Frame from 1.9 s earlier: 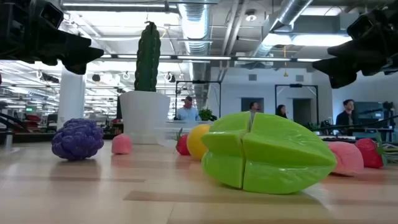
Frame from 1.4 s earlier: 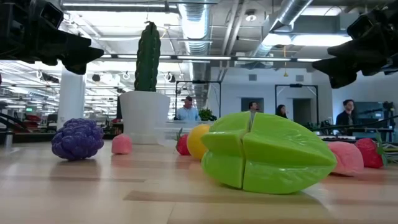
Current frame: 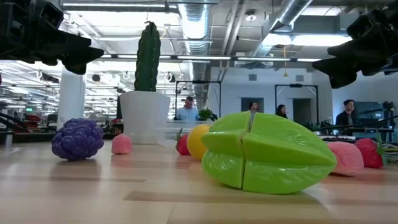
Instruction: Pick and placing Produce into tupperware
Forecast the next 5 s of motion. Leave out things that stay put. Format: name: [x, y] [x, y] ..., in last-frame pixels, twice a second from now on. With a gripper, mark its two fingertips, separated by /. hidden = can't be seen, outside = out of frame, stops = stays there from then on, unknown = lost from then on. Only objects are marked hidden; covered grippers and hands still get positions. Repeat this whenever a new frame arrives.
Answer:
robot's left gripper: [103, 54]/[92, 46] [103, 54]/[92, 46] [103, 54]/[92, 46] [108, 53]/[104, 36] [109, 57]/[106, 39] [104, 63]/[98, 44] [100, 40]/[92, 16] [110, 40]/[103, 14] [49, 37]/outside [94, 42]/[83, 9] outside
robot's right gripper: [329, 53]/[313, 66] [329, 53]/[313, 66] [329, 53]/[313, 66] [324, 47]/[310, 63] [320, 10]/[309, 36] [314, 23]/[306, 47] [316, 22]/[307, 47] [304, 4]/[295, 29] outside/[276, 14] outside/[275, 5] outside/[274, 12]

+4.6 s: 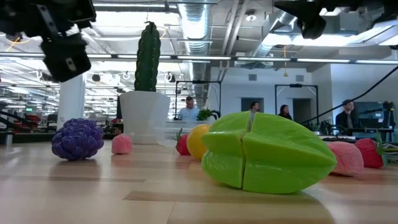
robot's left gripper: [85, 42]/[70, 7] outside outside outside outside outside outside outside outside outside outside
robot's right gripper: outside/[275, 5] outside/[274, 14] outside/[275, 17] outside/[274, 19] outside/[274, 19] outside/[275, 19] stops

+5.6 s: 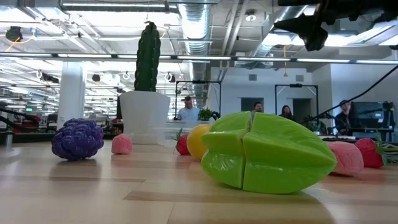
small pink toy fruit: hidden hidden [64, 68] [144, 67] [175, 93] [184, 101] [193, 109] hidden hidden hidden hidden
robot's left gripper: outside outside [76, 75]/[73, 70] [151, 71]/[153, 68] [180, 96]/[183, 94] [190, 109]/[195, 108] [197, 113]/[203, 112] [196, 113]/[204, 112] [199, 81]/[201, 76] [165, 54]/[166, 48] [134, 49]/[135, 43]
robot's right gripper: [279, 4]/[275, 26] [279, 4]/[275, 26] [279, 5]/[275, 27] [280, 8]/[276, 30] [279, 12]/[276, 33] [278, 16]/[276, 35] [278, 16]/[277, 36] [278, 17]/[277, 36] [311, 48]/[306, 67] [324, 91]/[309, 93] [307, 103]/[287, 104]

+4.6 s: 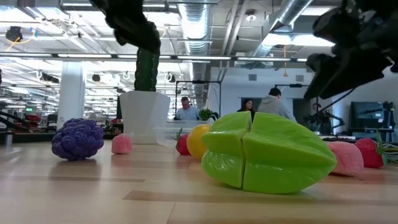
robot's left gripper: [157, 52]/[158, 46] [130, 48]/[131, 42] [115, 42]/[116, 34] [109, 38]/[110, 30] stops
robot's right gripper: [320, 98]/[305, 99] [304, 101]/[282, 100] [306, 121]/[277, 117] [307, 141]/[278, 135] [303, 145]/[276, 140] [305, 157]/[281, 152] [303, 156]/[282, 153] [303, 156]/[283, 153] [301, 155]/[283, 153] [287, 147]/[272, 148] [270, 126]/[262, 131]

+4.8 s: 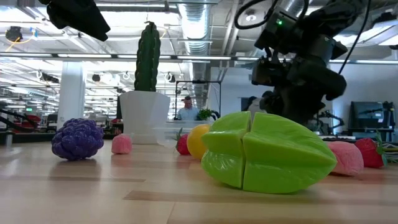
round green toy fruit: hidden [254, 92] [227, 79] [204, 90] [202, 108] [204, 114] [204, 116] [203, 117] hidden hidden hidden
robot's right gripper: [279, 139]/[268, 143] [252, 94]/[248, 104] [221, 77]/[222, 88] [196, 92]/[202, 100] [196, 114]/[203, 120] [198, 116]/[206, 121] [197, 121]/[206, 125] [197, 120]/[206, 125] [196, 120]/[205, 124] [196, 119]/[205, 125] [205, 105]/[212, 110]

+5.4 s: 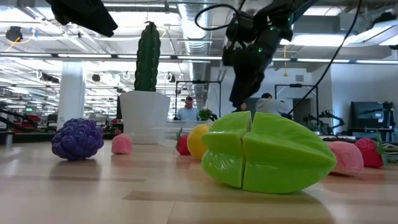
robot's left gripper: [114, 35]/[116, 29] [114, 35]/[116, 30] [118, 31]/[121, 28] [123, 37]/[128, 35] stops
robot's right gripper: [231, 100]/[234, 106] [253, 94]/[252, 102] [300, 84]/[298, 101] [339, 41]/[331, 72] [367, 49]/[356, 80] outside/[391, 118] outside/[383, 131] [380, 97]/[356, 115] [380, 119]/[354, 134] [375, 125]/[347, 134] [377, 128]/[344, 137]

